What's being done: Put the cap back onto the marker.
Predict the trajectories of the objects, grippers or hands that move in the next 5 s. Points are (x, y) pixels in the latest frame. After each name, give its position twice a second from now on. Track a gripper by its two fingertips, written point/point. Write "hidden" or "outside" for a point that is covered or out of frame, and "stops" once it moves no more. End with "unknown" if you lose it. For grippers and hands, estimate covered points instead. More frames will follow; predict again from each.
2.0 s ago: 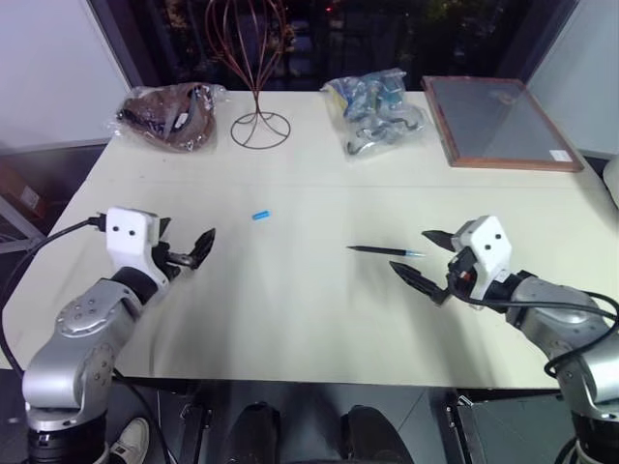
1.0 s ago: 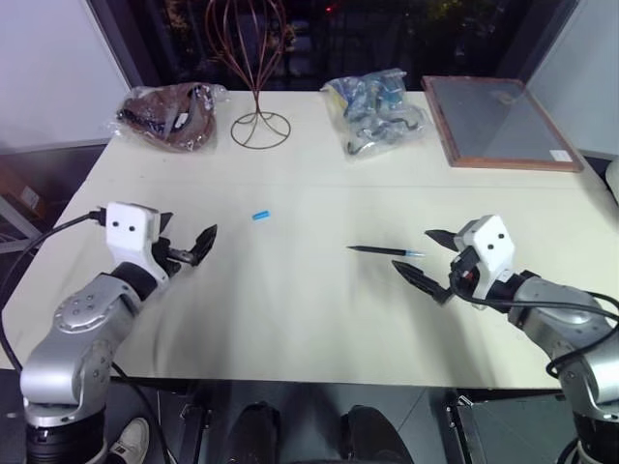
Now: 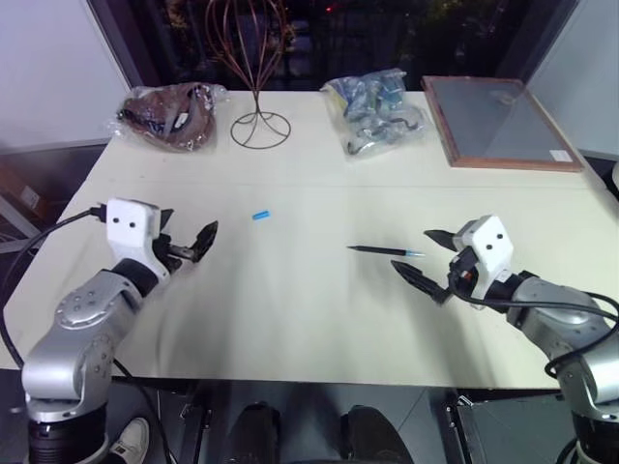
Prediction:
blue marker cap: (260, 216) (260, 216) (260, 216) (260, 216) (260, 216) (260, 216) (260, 216) (260, 216) (260, 216) (268, 228) (275, 240)
left gripper: (174, 210)/(218, 220) (179, 210)/(221, 221) (181, 209)/(224, 220) (185, 209)/(227, 220) (193, 207)/(231, 220) (219, 202)/(247, 218) (238, 202)/(261, 222) (249, 204)/(270, 226) (253, 205)/(271, 224) (263, 210)/(274, 224) (272, 215)/(277, 224)
right gripper: (424, 232)/(391, 260) (424, 232)/(390, 260) (422, 232)/(389, 260) (420, 229)/(387, 258) (415, 230)/(383, 258) (417, 230)/(380, 256) (428, 235)/(386, 258) (435, 238)/(392, 259) (436, 240)/(394, 262) (433, 234)/(395, 258) (430, 228)/(396, 254)

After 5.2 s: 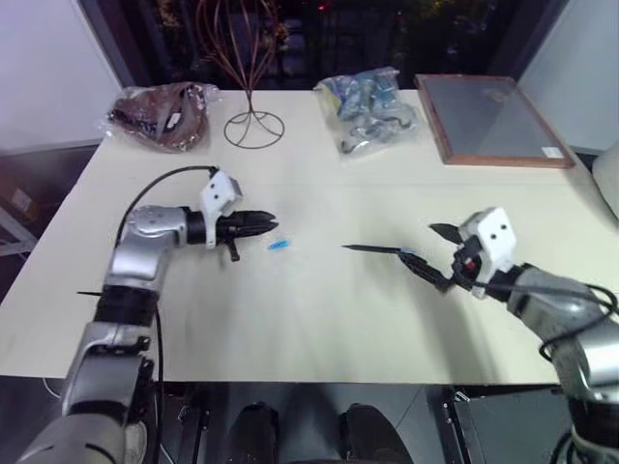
blue marker cap: (279, 245) (284, 270) (288, 287) stops
black marker: (381, 249) (378, 248) (378, 248) (380, 247) (383, 245) (386, 248) (386, 254) (378, 248) (374, 258) (374, 271) (378, 281)
left gripper: (276, 217)/(279, 224) (264, 225)/(267, 233) (255, 224)/(258, 232) (259, 232)/(262, 240) (264, 242)/(266, 249) (272, 250)/(274, 257) (286, 254)/(288, 262) (289, 260)/(292, 274) (289, 259)/(296, 289) (289, 261)/(298, 300) (291, 267)/(298, 300)
right gripper: (428, 225)/(397, 252) (386, 228)/(367, 256) (380, 228)/(365, 257) (381, 235)/(369, 258) (384, 239)/(377, 252) (387, 246)/(385, 252) (387, 251)/(385, 259) (379, 246)/(376, 253) (375, 255)/(372, 263) (375, 268)/(372, 275) (379, 277)/(375, 285)

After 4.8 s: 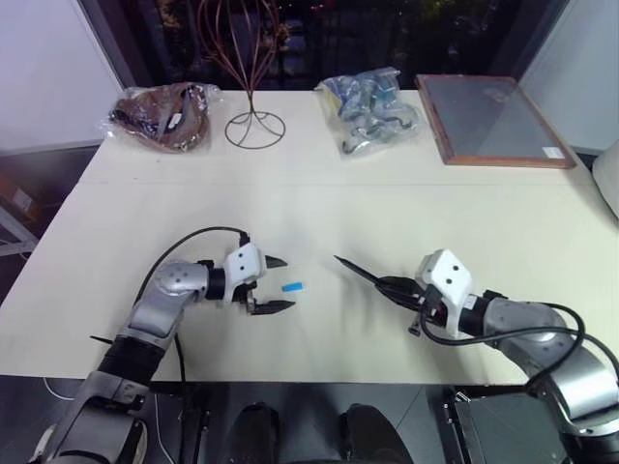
blue marker cap: (291, 287) (296, 285) (295, 281) (279, 254) (288, 255) (291, 258) stops
black marker: (377, 281) (379, 281) (381, 279) (383, 273) (368, 272) (360, 265) (353, 265) (352, 267) (354, 269) (360, 273) (362, 275)
left gripper: (288, 265)/(296, 303) (295, 270)/(301, 297) (298, 277)/(300, 285) (281, 249)/(283, 258) (291, 251)/(292, 260) (294, 255)/(295, 263) stops
right gripper: (378, 277)/(374, 285) (380, 277)/(376, 285) (382, 276)/(378, 284) (386, 270)/(384, 278) (370, 267)/(368, 276) (363, 261)/(361, 271) (357, 261)/(355, 270) (356, 263)/(354, 273) (358, 265)/(356, 275) (363, 269)/(362, 279) (364, 270)/(363, 279)

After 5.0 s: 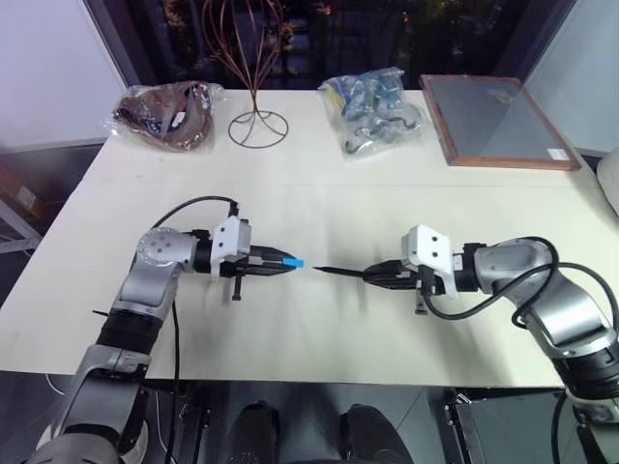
blue marker cap: (293, 262) (296, 264) (297, 265) (294, 270) (291, 275) (290, 275) (290, 275) (290, 275) (291, 275) (287, 275) (286, 270)
black marker: (362, 275) (355, 273) (349, 273) (346, 276) (341, 279) (341, 278) (341, 278) (341, 278) (340, 276) (334, 276) (333, 272)
left gripper: (296, 258)/(296, 268) (299, 260)/(298, 270) (301, 261)/(300, 271) (299, 265)/(298, 275) (300, 271)/(299, 281) (299, 271)/(298, 280) (299, 271)/(298, 280) (299, 271)/(298, 280) (299, 271)/(299, 281) (293, 272)/(293, 281) (294, 266)/(294, 276)
right gripper: (364, 270)/(363, 279) (358, 268)/(356, 278) (352, 268)/(351, 278) (349, 272)/(348, 281) (343, 275)/(342, 284) (344, 274)/(343, 283) (344, 274)/(343, 283) (345, 274)/(344, 283) (343, 272)/(342, 281) (336, 271)/(336, 280) (335, 267)/(335, 277)

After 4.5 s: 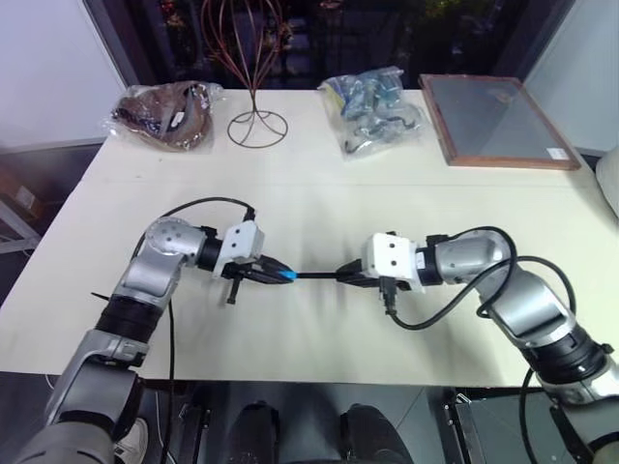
blue marker cap: (286, 275) (286, 270) (286, 264) (283, 266) (279, 269) (278, 268) (277, 268) (308, 245) (358, 214) (427, 218) (440, 227)
black marker: (334, 276) (333, 272) (332, 267) (329, 268) (326, 270) (324, 269) (322, 268) (350, 252) (393, 231) (443, 244) (451, 256)
left gripper: (293, 272)/(293, 281) (294, 266)/(294, 276) (294, 261)/(294, 270) (290, 262)/(291, 272) (287, 265)/(287, 275) (286, 264)/(286, 274) (285, 264)/(285, 274) (285, 246)/(289, 271) (276, 221)/(288, 262) (259, 210)/(289, 236) (254, 217)/(287, 240)
right gripper: (336, 271)/(336, 280) (335, 267)/(335, 276) (335, 263)/(334, 272) (331, 263)/(330, 273) (327, 265)/(327, 274) (325, 264)/(324, 273) (323, 263)/(322, 273) (351, 248)/(349, 257) (396, 229)/(392, 236) (446, 240)/(439, 244) (453, 253)/(445, 256)

